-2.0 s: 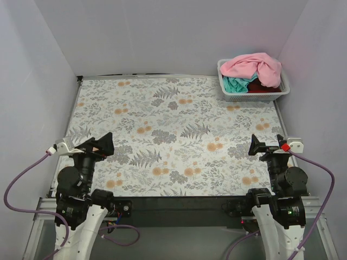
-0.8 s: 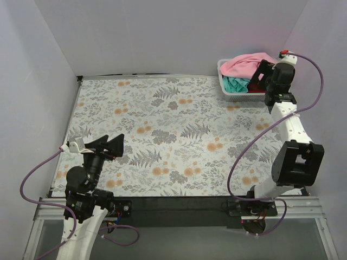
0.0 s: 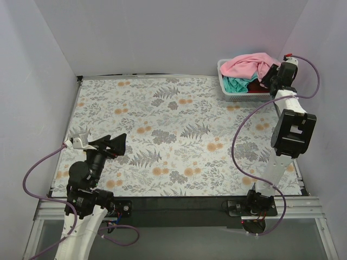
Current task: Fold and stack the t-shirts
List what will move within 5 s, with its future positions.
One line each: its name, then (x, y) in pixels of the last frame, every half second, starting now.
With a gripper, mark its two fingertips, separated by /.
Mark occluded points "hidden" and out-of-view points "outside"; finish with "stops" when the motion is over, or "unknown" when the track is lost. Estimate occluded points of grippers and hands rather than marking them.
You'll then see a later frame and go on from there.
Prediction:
pink t-shirt: (253, 68) (252, 66) (238, 103) (210, 149) (210, 149) (190, 145) (179, 142) (173, 140) stops
robot's left gripper: (109, 134)/(125, 132) (110, 134)/(125, 132) (110, 135)/(125, 133) (116, 136)/(131, 134) (120, 140)/(135, 137) (119, 140)/(134, 137) (124, 141)/(139, 138) (152, 158)/(165, 155) (149, 161)/(155, 159) (136, 155)/(140, 153) (139, 152)/(140, 151)
robot's right gripper: (264, 78)/(270, 81) (273, 71)/(273, 71) (250, 67)/(250, 67) (194, 151)/(203, 147) (199, 167)/(206, 163) (156, 158)/(162, 154) (148, 132)/(156, 129) (199, 152)/(209, 148) (211, 153)/(221, 150) (215, 144)/(222, 143) (211, 133)/(218, 133)

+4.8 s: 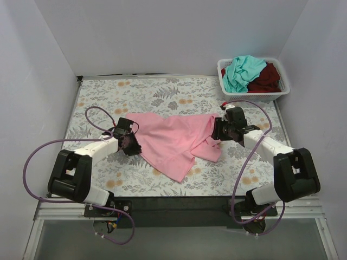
pink t-shirt: (173, 140) (173, 140) (171, 139) (167, 137) (168, 138) (169, 138) (169, 138) (169, 137) (173, 133) (169, 109) (157, 112)
robot's left gripper: (138, 153)/(141, 151) (139, 151)/(140, 151) (134, 150)/(135, 149) (117, 134)/(119, 133) (120, 146)/(131, 139) (130, 170)/(138, 165) (132, 173)/(137, 170) (135, 173)/(137, 172) (123, 128)/(124, 127) (98, 68)/(99, 67) (38, 72)/(39, 71)
robot's right gripper: (212, 136)/(219, 136) (211, 132)/(217, 132) (217, 131)/(217, 131) (234, 135)/(234, 135) (230, 150)/(230, 150) (229, 152)/(229, 152) (228, 152)/(228, 152) (227, 152)/(227, 152) (231, 138)/(231, 138) (247, 86)/(247, 86) (270, 97)/(270, 97)

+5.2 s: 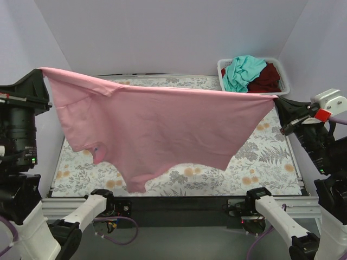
pink t-shirt: (154, 128) (171, 172) (172, 166) (174, 162) (175, 162) (175, 166) (175, 170) stops
robot's left gripper: (37, 67)/(39, 66) (120, 102)/(121, 102) (127, 112)/(128, 112) (126, 108)/(127, 108) (126, 113)/(126, 112) (123, 128)/(124, 127) (125, 143)/(125, 142) (125, 150)/(126, 149) (125, 151)/(126, 150) (127, 159)/(128, 158) (127, 162)/(129, 159)
robot's right gripper: (275, 94)/(275, 94) (232, 120)/(232, 120) (227, 118)/(227, 118) (231, 115)/(231, 115) (235, 117)/(235, 117) (237, 130)/(237, 130) (238, 141)/(238, 141) (235, 151)/(235, 151) (236, 151)/(236, 151) (230, 147)/(239, 147) (228, 140)/(238, 141)

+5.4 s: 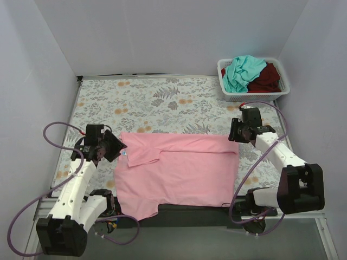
pink t-shirt: (175, 172) (175, 172) (175, 149) (175, 143) (175, 142) (175, 142) (176, 142) (178, 143) (179, 144) (180, 142) (180, 137)
robot's left gripper: (120, 153)/(126, 146) (129, 142)/(130, 141) (132, 123)/(134, 121) (126, 121)/(132, 115) (125, 147)/(133, 142) (121, 147)/(129, 142) (120, 146)/(128, 141) (119, 146)/(127, 141) (121, 148)/(129, 143) (128, 146)/(132, 143) (129, 142)/(132, 139)
robot's right gripper: (230, 138)/(236, 139) (232, 140)/(235, 142) (232, 122)/(235, 123) (233, 120)/(238, 122) (235, 146)/(241, 149) (233, 160)/(238, 164) (235, 167)/(235, 167) (240, 166)/(243, 168) (238, 155)/(244, 158) (232, 146)/(237, 148) (231, 139)/(235, 141)

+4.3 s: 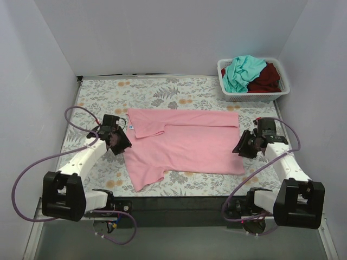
pink t-shirt: (179, 144) (180, 139) (180, 135) (180, 135) (180, 135) (180, 135) (180, 135) (180, 135) (180, 135) (180, 134) (181, 131)
robot's left gripper: (124, 150)/(130, 146) (129, 146)/(132, 144) (128, 140)/(132, 136) (123, 155)/(130, 150) (124, 159)/(130, 155) (126, 157)/(127, 156) (127, 156)/(128, 155) (127, 156)/(128, 155) (127, 156)/(128, 155) (128, 157)/(129, 156) (129, 139)/(130, 138)
robot's right gripper: (234, 151)/(239, 154) (231, 142)/(236, 145) (232, 129)/(237, 131) (223, 148)/(232, 149) (227, 152)/(236, 153) (233, 155)/(243, 156) (235, 164)/(241, 167) (234, 165)/(240, 168) (236, 164)/(243, 167) (240, 165)/(240, 165) (240, 143)/(240, 143)

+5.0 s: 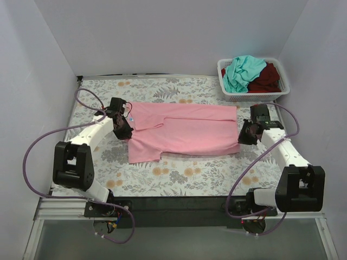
robot's left gripper: (129, 138)/(130, 137) (129, 126)/(130, 126) (129, 128)/(130, 127) (121, 132)/(132, 125) (121, 142)/(130, 133) (124, 140)/(129, 135) (120, 142)/(125, 137) (129, 148)/(139, 141) (136, 155)/(143, 151) (141, 150)/(142, 150) (149, 115)/(150, 115)
robot's right gripper: (240, 142)/(240, 142) (242, 134)/(242, 134) (241, 132)/(241, 132) (236, 127)/(244, 131) (233, 137)/(238, 140) (234, 143)/(236, 145) (238, 144)/(240, 146) (231, 139)/(239, 143) (225, 143)/(234, 146) (225, 145)/(234, 147) (224, 145)/(233, 148)

